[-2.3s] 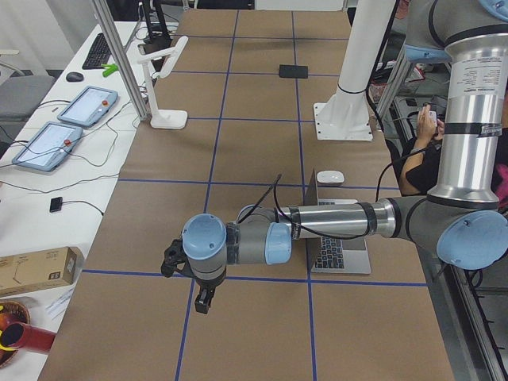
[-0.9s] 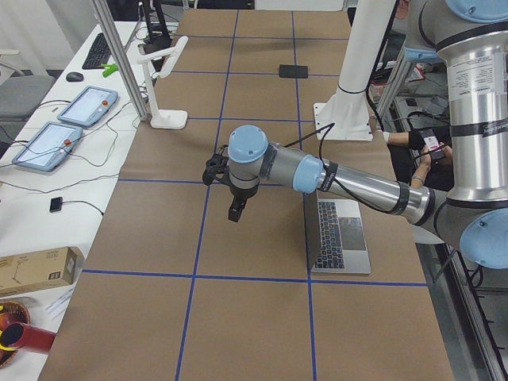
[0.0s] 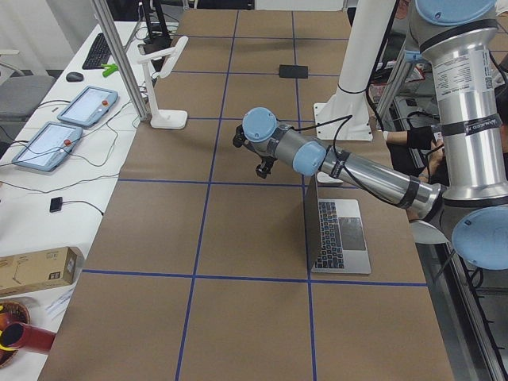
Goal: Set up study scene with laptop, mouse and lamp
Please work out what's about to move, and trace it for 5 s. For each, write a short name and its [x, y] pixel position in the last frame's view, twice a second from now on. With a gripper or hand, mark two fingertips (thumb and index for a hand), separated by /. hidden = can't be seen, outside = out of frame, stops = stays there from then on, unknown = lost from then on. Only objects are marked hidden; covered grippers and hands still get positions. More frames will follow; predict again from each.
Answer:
human hand on the left: [434, 145]/[433, 142] [434, 145]/[433, 141] outside outside outside [435, 144]/[432, 140] [435, 144]/[432, 140] [435, 144]/[433, 140] [435, 143]/[437, 143] [434, 142]/[440, 146] [434, 142]/[443, 148]
robot's left gripper: [268, 172]/[281, 150] [277, 172]/[293, 154] [286, 172]/[303, 154] [292, 168]/[310, 153] [296, 173]/[316, 159] [301, 178]/[321, 164] [303, 178]/[323, 164] [307, 183]/[327, 172] [305, 186]/[325, 179] [304, 190]/[323, 185] [307, 194]/[323, 190]

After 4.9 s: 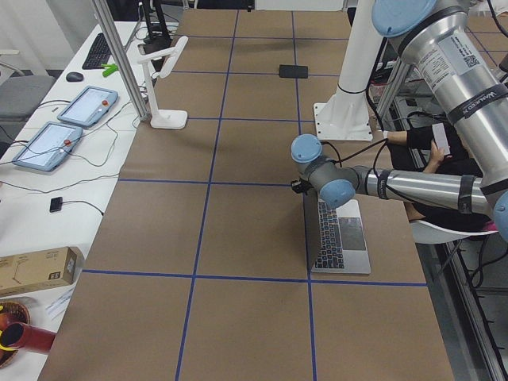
grey open laptop: [334, 230] [339, 229] [343, 227] [345, 226] [339, 223] [325, 216] [311, 208] [296, 200] [275, 191] [257, 174] [240, 156]
human hand on the left: [434, 142]/[443, 148] [434, 141]/[443, 148] [434, 141]/[442, 147] [433, 141]/[442, 147] [433, 141]/[442, 148] [432, 141]/[442, 147] [432, 141]/[442, 146] [432, 141]/[441, 146] outside outside [429, 142]/[436, 141]
human hand on the right: outside outside outside [461, 141]/[458, 132] [462, 140]/[458, 131] [462, 140]/[458, 131] [461, 140]/[458, 131] [461, 140]/[458, 131] outside outside [449, 145]/[448, 138]
robot's left gripper: [306, 193]/[323, 190] [309, 194]/[321, 191] [312, 192]/[316, 191] [312, 190]/[313, 190] [309, 188]/[310, 188] [302, 182]/[304, 182] [289, 174]/[291, 174] [276, 163]/[278, 163] [257, 148]/[258, 148] [233, 123]/[235, 123] [225, 105]/[227, 105]

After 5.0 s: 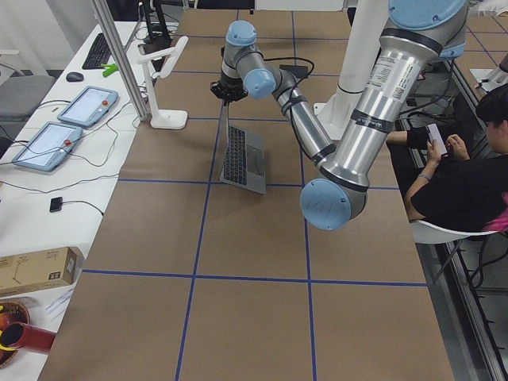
grey open laptop: [240, 156] [236, 151] [232, 147] [228, 143] [225, 139] [223, 137] [223, 139] [221, 140] [218, 140] stops
robot's left gripper: [225, 105]/[226, 105] [223, 99]/[224, 99] [218, 93]/[220, 93] [214, 95]/[215, 95] [213, 90]/[214, 90] [210, 92]/[211, 92] [208, 95]/[209, 96] [205, 99]/[206, 99] [204, 100]/[205, 100] [200, 97]/[209, 100] [202, 92]/[215, 95]

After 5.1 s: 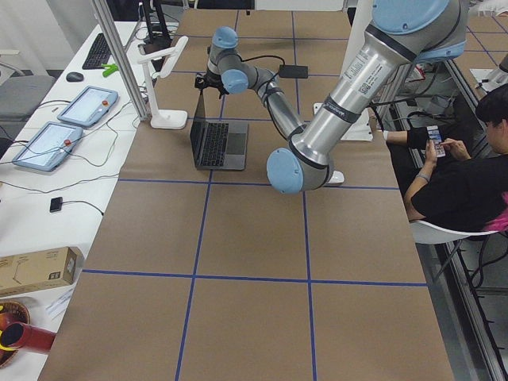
human hand on the right: [448, 148]/[441, 144] [447, 147]/[441, 141] [447, 145]/[441, 138] [448, 146]/[443, 139] [449, 148]/[444, 141] [451, 149]/[447, 142] [454, 150]/[450, 143] [455, 150]/[450, 143] [458, 151]/[454, 144] outside outside
robot's left gripper: [202, 95]/[218, 98] [207, 125]/[229, 124] [227, 165]/[241, 151] [244, 177]/[248, 159] [248, 182]/[252, 163] [250, 186]/[254, 167] stops
robot's right gripper: [249, 14]/[247, 8] [255, 20]/[253, 16] [270, 36]/[270, 32] [283, 51]/[283, 45] [292, 57]/[291, 50] [293, 65]/[292, 59] [296, 66]/[295, 62] stops

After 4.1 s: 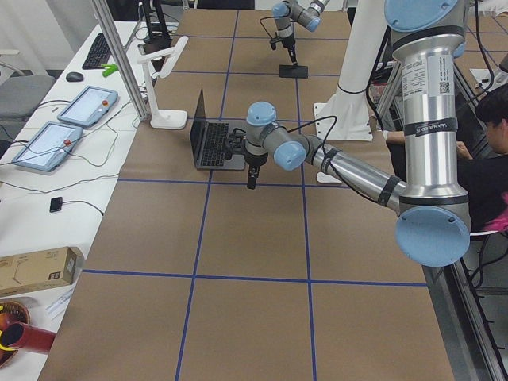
black mouse pad: [293, 71] [293, 72] [292, 72] [292, 72] [282, 69] [272, 65] [258, 63] [245, 69] [237, 81] [235, 85] [236, 85]
human hand on the right: [458, 151]/[454, 144] outside outside outside outside [464, 148]/[461, 141] [461, 145]/[459, 137] [457, 142]/[454, 134] [452, 143]/[447, 136] [449, 144]/[443, 137] [446, 145]/[441, 139]
robot's left gripper: [251, 188]/[255, 169] [251, 188]/[255, 169] [251, 189]/[256, 169] [252, 190]/[256, 171] [252, 190]/[257, 170] [254, 188]/[256, 169] [263, 190]/[262, 170] [283, 191]/[280, 174] [311, 180]/[305, 164] [323, 175]/[318, 160] [325, 175]/[320, 160]
robot's right gripper: [296, 66]/[296, 64] [296, 67]/[295, 64] [294, 68]/[294, 65] [292, 69]/[292, 68] [290, 67]/[290, 66] [278, 58]/[278, 58] [257, 53]/[257, 53] [245, 65]/[245, 64] [236, 77]/[236, 76] stops

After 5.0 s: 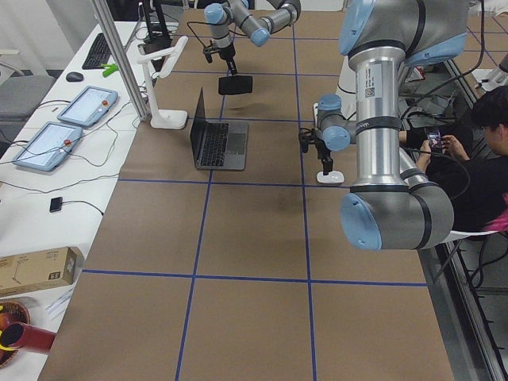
white computer mouse: [330, 177] [330, 177] [330, 177] [330, 177] [330, 177] [330, 176] [329, 173] [329, 171] [317, 161] [304, 151] [282, 136]
black mouse pad: [236, 85] [238, 93] [239, 100] [240, 106] stops
smartphone: [434, 142] [433, 142] [432, 141] [430, 142] [426, 146] stops
human hand on the left: [425, 142]/[429, 144] [424, 141]/[431, 145] [423, 140]/[434, 147] [420, 141]/[433, 150] [417, 143]/[428, 154] [414, 147]/[424, 156] [413, 150]/[421, 155] [412, 153]/[418, 155] stops
human hand on the right: [446, 145]/[441, 139] [445, 148]/[440, 142] [444, 151]/[439, 145] [442, 154]/[436, 148] [436, 158]/[430, 152] [432, 160]/[425, 155] stops
robot's left gripper: [325, 175]/[320, 160] [326, 176]/[321, 161] [328, 178]/[325, 163] [328, 183]/[325, 168] [329, 184]/[325, 169] [329, 183]/[326, 171] [329, 180]/[327, 170] [328, 177]/[326, 166] [321, 170]/[320, 159] [303, 156]/[302, 146] [273, 133]/[273, 123]
robot's right gripper: [236, 79]/[236, 78] [240, 74]/[239, 73] [241, 76]/[238, 69] [241, 76]/[236, 66] [241, 76]/[237, 66] [241, 76]/[236, 66] [241, 75]/[236, 65] [241, 75]/[236, 65] [241, 75]/[236, 65] stops

